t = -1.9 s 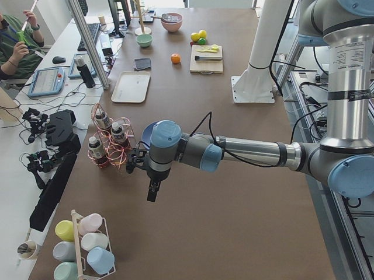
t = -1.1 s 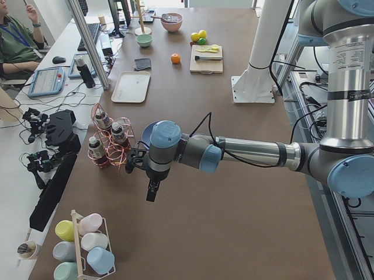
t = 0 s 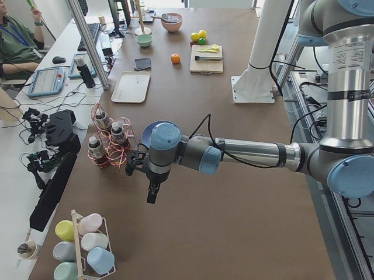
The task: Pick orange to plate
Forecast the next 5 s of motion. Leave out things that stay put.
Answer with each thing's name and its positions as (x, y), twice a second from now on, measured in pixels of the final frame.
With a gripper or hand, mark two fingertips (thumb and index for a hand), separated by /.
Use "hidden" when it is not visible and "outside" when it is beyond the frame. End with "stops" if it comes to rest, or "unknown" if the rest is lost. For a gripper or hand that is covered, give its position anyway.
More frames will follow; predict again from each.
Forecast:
reacher stick with green handle: (41, 20) (37, 17) (33, 16) (29, 21) (27, 27) (26, 34) (24, 40) stops
human hand on the left: (39, 63)/(42, 65) (39, 63)/(42, 65) (39, 63)/(42, 65) (39, 63)/(42, 65) (38, 58)/(42, 61) (38, 53)/(42, 56) (37, 48)/(42, 52) stops
human hand on the right: (32, 11)/(32, 8) (31, 10)/(31, 7) (30, 16)/(29, 13) (30, 33)/(26, 34) (31, 38)/(28, 40) (33, 42)/(29, 44) (34, 46)/(31, 49) stops
robot's left gripper: (151, 201)/(157, 180) (151, 201)/(157, 180) (151, 201)/(156, 180) (151, 200)/(156, 180) (151, 200)/(156, 180) (151, 201)/(157, 180) (152, 201)/(157, 180) (152, 200)/(157, 180) (145, 192)/(153, 173) (135, 184)/(144, 167) (145, 166)/(150, 149)
robot's right gripper: (183, 5)/(183, 1) (183, 5)/(183, 1) (183, 5)/(183, 1) (183, 5)/(183, 1) (183, 5)/(183, 1) (183, 5)/(183, 1) (183, 5)/(184, 1) (183, 5)/(184, 1) (182, 5)/(183, 1) (179, 7)/(180, 3) (172, 11)/(174, 7)

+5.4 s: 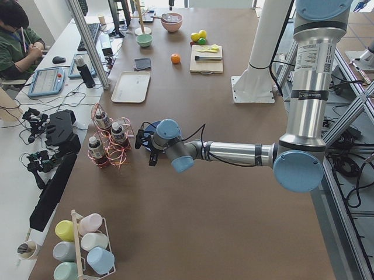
blue plate: (161, 137) (161, 137) (161, 137) (162, 136) (159, 128) (157, 113) (166, 99) (176, 85) stops
reacher stick with green handle: (24, 42) (24, 42) (25, 42) (25, 42) (25, 37) (24, 29) (23, 35) (22, 41) (23, 42) (24, 42) (27, 38)
human hand on the left: (36, 47)/(41, 51) (36, 47)/(41, 50) (36, 47)/(41, 50) (36, 47)/(41, 50) (35, 47)/(40, 50) (35, 47)/(40, 50) (35, 47)/(40, 50) (35, 47)/(40, 51) (36, 52)/(41, 55) (38, 57)/(43, 60) (37, 57)/(41, 60)
human hand on the right: (34, 46)/(32, 49) (34, 46)/(32, 49) (34, 46)/(32, 49) (34, 46)/(32, 49) (34, 46)/(31, 49) (33, 45)/(30, 48) (33, 45)/(30, 48) (33, 45)/(30, 48) (31, 48)/(31, 52) (30, 51)/(33, 56) (30, 51)/(31, 56)
robot's left gripper: (153, 161)/(156, 146) (158, 160)/(161, 145) (160, 158)/(162, 147) (160, 152)/(160, 151) (156, 144)/(156, 143) (157, 125)/(157, 124) (173, 102)/(173, 101) (180, 93)/(180, 92) (179, 95)/(179, 94) (178, 96)/(176, 87) (178, 97)/(175, 85)
robot's right gripper: (171, 14)/(173, 10) (171, 17)/(173, 13) (170, 19)/(173, 15) (171, 19)/(173, 15) (170, 19)/(172, 15) (168, 27)/(170, 23) (168, 39)/(171, 35) (170, 48)/(173, 43) (173, 52)/(175, 47) (174, 56)/(176, 50) (173, 59)/(175, 53)

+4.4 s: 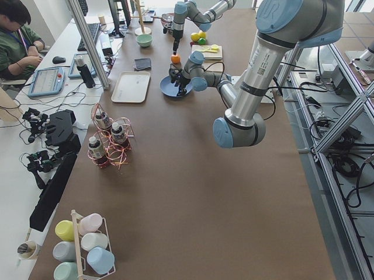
reacher stick with green handle: (24, 42) (26, 39) (29, 35) (31, 32) (35, 30) (38, 28) (39, 25) (41, 23) stops
human hand on the left: (38, 57)/(43, 60) (37, 57)/(42, 60) (36, 56)/(40, 60) (35, 55)/(39, 60) (28, 50)/(33, 54) (24, 44)/(28, 49) (25, 41)/(29, 45) (26, 37)/(30, 41) (25, 34)/(30, 38) (21, 31)/(26, 35) (22, 30)/(28, 34)
human hand on the right: (30, 51)/(33, 57) (30, 51)/(31, 56) (30, 51)/(29, 55) (30, 51)/(28, 54) (28, 44)/(24, 45) (26, 37)/(22, 38) (26, 34)/(22, 35) (27, 31)/(22, 31) (27, 29)/(23, 29) (26, 27)/(22, 27) (26, 26)/(21, 26)
robot's left gripper: (177, 96)/(176, 89) (178, 97)/(175, 85) (178, 97)/(175, 85) (177, 96)/(174, 85) (170, 100)/(170, 88) (166, 106)/(167, 94) (163, 112)/(164, 99) (163, 112)/(164, 100) (163, 113)/(164, 100) (166, 114)/(166, 102) (169, 121)/(170, 107)
robot's right gripper: (174, 56)/(176, 50) (174, 59)/(175, 53) (173, 62)/(175, 56) (174, 63)/(175, 58) (170, 63)/(171, 58) (170, 69)/(171, 64) (173, 80)/(173, 74) (176, 86)/(177, 80) (177, 89)/(178, 82) (175, 87)/(177, 79) (176, 65)/(178, 57)

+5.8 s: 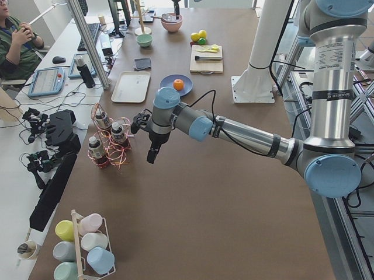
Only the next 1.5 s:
human hand on the left: (24, 29)/(30, 32) (28, 32)/(34, 34) (34, 33)/(39, 35) (40, 29)/(47, 34)
human hand on the right: (25, 24)/(20, 25) (29, 29)/(25, 29) (33, 35)/(29, 36) (36, 43)/(33, 46)
robot's left gripper: (152, 161)/(159, 146) (152, 190)/(159, 171) (163, 204)/(169, 184) (163, 203)/(169, 183)
robot's right gripper: (177, 22)/(176, 16) (183, 7)/(182, 2) (186, 4)/outside (188, 4)/(188, 0)

